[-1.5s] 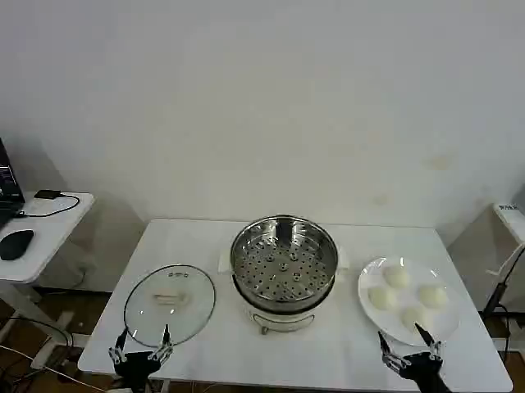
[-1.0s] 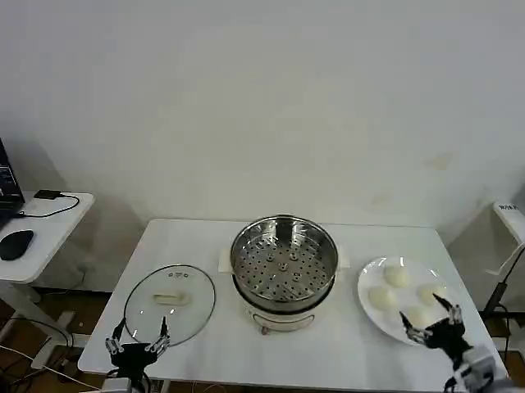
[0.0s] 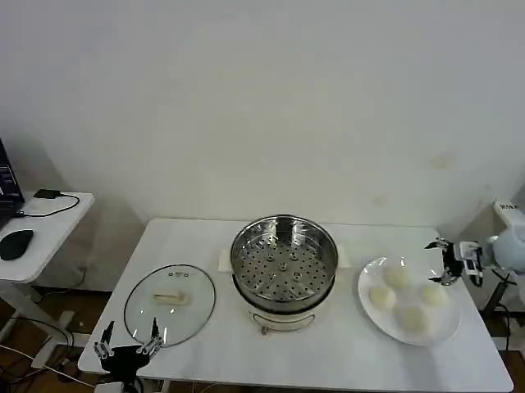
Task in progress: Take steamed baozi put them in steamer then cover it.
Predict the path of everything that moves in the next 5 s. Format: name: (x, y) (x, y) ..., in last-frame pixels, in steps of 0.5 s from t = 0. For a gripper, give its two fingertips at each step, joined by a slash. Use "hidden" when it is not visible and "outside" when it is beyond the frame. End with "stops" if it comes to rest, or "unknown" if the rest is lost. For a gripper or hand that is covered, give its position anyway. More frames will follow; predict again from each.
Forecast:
white baozi: (396, 276) (396, 276) (396, 276) (396, 275) (403, 256) (379, 217) (315, 207) (285, 228) (279, 241) stops
right gripper: (428, 279)/(424, 248) (417, 282)/(413, 254) (407, 285)/(401, 259) (400, 284)/(395, 264) (407, 263)/(402, 246) (384, 224)/(378, 206) (321, 213)/(310, 196) (296, 233)/(279, 219) (291, 245)/(271, 232) (292, 243)/(272, 230) (296, 247)/(266, 225)

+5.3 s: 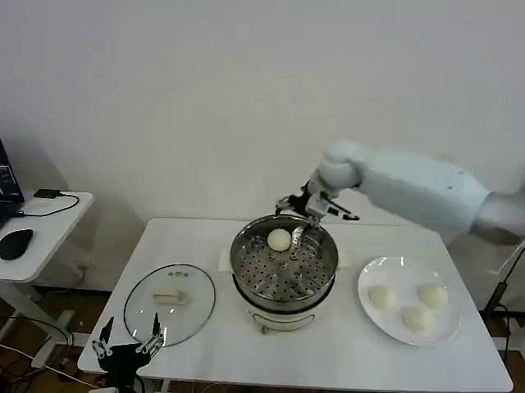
white baozi: (381, 297) (381, 297) (381, 297) (381, 297) (381, 297) (379, 294) (378, 274) (367, 247) (318, 251) (270, 254) (253, 259)
left gripper: (113, 316)/(157, 312) (128, 298)/(170, 300) (129, 296)/(171, 299) (129, 294)/(172, 298) (128, 296)/(170, 300) (127, 297)/(169, 302) (128, 295)/(171, 300) (130, 291)/(172, 295) (127, 288)/(169, 291) (124, 285)/(166, 287) (124, 285)/(166, 286)
right gripper: (302, 233)/(276, 214) (381, 246)/(354, 219) (396, 285)/(377, 255) (405, 315)/(393, 283) (392, 311)/(384, 283) (381, 305)/(377, 282) (380, 285)/(376, 263) (369, 259)/(364, 235) (322, 262)/(315, 238) (276, 265)/(266, 241) (259, 271)/(247, 247)

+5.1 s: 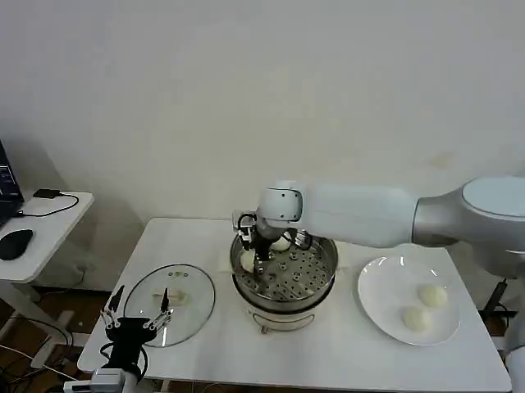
white baozi: (416, 318) (416, 318) (416, 318) (416, 318) (416, 318) (416, 318) (416, 318) (410, 310) (386, 269) (362, 228) (313, 240)
left gripper: (124, 285)/(167, 287) (126, 284)/(168, 287) (129, 288)/(171, 291) (132, 291)/(174, 295) (135, 295)/(176, 299) (130, 296)/(171, 300) (128, 296)/(169, 300) (128, 295)/(169, 299) (127, 294)/(169, 297) (126, 292)/(168, 295) (120, 294)/(162, 295)
right gripper: (258, 273)/(245, 248) (261, 273)/(244, 245) (322, 289)/(306, 258) (384, 304)/(368, 270) (445, 319)/(430, 283) (432, 330)/(416, 297) (422, 333)/(410, 304) (414, 321)/(405, 298) (390, 281)/(381, 257) (366, 241)/(357, 217) (322, 251)/(304, 230)

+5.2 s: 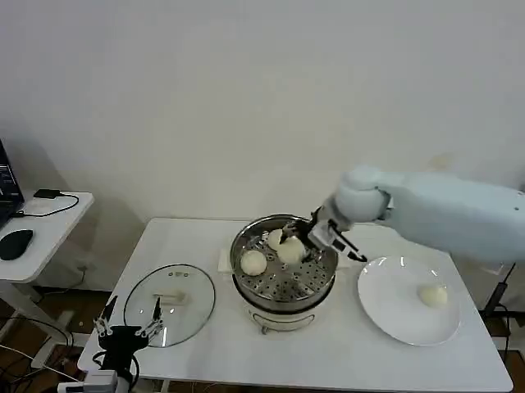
white baozi: (291, 250) (285, 275) (285, 282) (284, 287) stops
white baozi: (432, 296) (432, 296) (432, 296) (432, 296) (432, 296) (432, 296) (432, 296) (432, 296) (432, 296) (432, 288) (432, 279)
left gripper: (116, 295)/(159, 296) (114, 296)/(157, 297) (114, 295)/(156, 296) (113, 295)/(156, 296) (117, 291)/(159, 293) (124, 287)/(165, 289) stops
right gripper: (302, 260)/(281, 240) (299, 281)/(274, 262) (300, 288)/(273, 267) (302, 289)/(272, 267) (319, 266)/(291, 241) (374, 259)/(353, 230) (424, 281)/(409, 248) (431, 293)/(420, 262) (438, 305)/(431, 276) (438, 300)/(433, 273) (436, 291)/(432, 267)

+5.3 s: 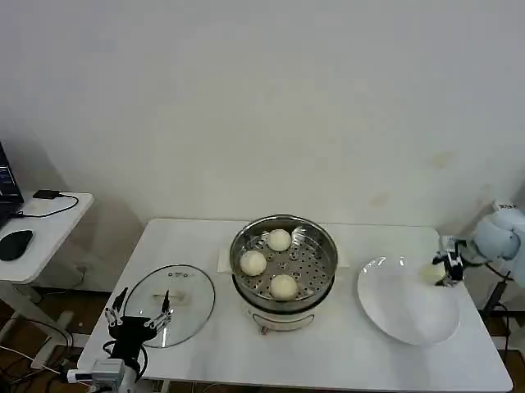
white baozi: (432, 273) (380, 255) (328, 237) (307, 236) (307, 245) (306, 254) stops
left gripper: (127, 287)/(168, 290) (128, 285)/(169, 288) (129, 284)/(169, 286) (128, 283)/(169, 286) (127, 283)/(168, 286) (127, 283)/(168, 286) (126, 283)/(166, 285) (124, 282)/(165, 283) (124, 283)/(164, 287) (114, 277)/(153, 285) (133, 279)/(158, 292)
right gripper: (435, 285)/(432, 263) (385, 266)/(382, 243) (334, 247)/(332, 224) (314, 246)/(311, 222) (313, 256)/(309, 231) (313, 266)/(307, 241) (312, 264)/(307, 234) (322, 242)/(318, 202) (308, 201)/(328, 170) (360, 212)/(395, 198) (396, 249)/(437, 240)

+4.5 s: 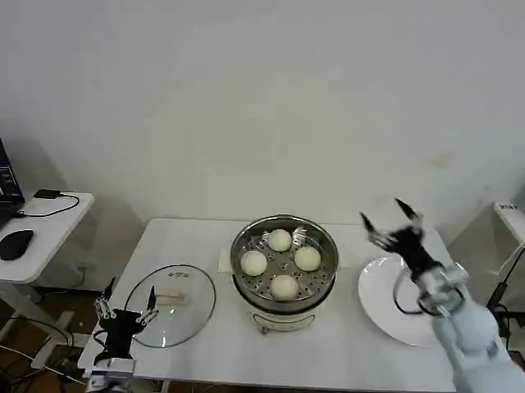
round glass lid: (170, 305) (170, 305) (170, 305) (170, 305) (170, 305) (168, 305) (160, 300) (152, 286) (161, 261) (200, 244) (248, 242)
left gripper: (114, 277)/(153, 285) (133, 279)/(158, 292) (151, 281)/(164, 298) (163, 278)/(166, 298) (166, 270)/(168, 296) (169, 272)/(168, 294) (160, 272)/(160, 288) (150, 259)/(150, 274) (158, 231)/(158, 247) (198, 213)/(198, 228) (245, 209)/(246, 224)
right gripper: (360, 212)/(395, 198) (396, 249)/(437, 240) (431, 286)/(479, 283) (452, 310)/(504, 310) (451, 314)/(503, 314) (451, 317)/(502, 317) (447, 315)/(496, 315) (440, 312)/(485, 313) (430, 311)/(471, 312) (418, 312)/(457, 312) (409, 314)/(447, 313)

